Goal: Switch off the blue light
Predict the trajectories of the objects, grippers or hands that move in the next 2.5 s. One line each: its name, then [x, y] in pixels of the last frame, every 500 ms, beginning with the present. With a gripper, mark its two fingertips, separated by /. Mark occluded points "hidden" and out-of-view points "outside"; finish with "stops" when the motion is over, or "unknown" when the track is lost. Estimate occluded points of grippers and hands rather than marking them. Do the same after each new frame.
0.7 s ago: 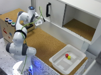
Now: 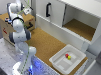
gripper: [22, 16]/[18, 19] [19, 15]/[14, 17] [15, 15]/[10, 17] [13, 14]/[9, 17] [12, 16]/[11, 17] [11, 18]/[11, 18]

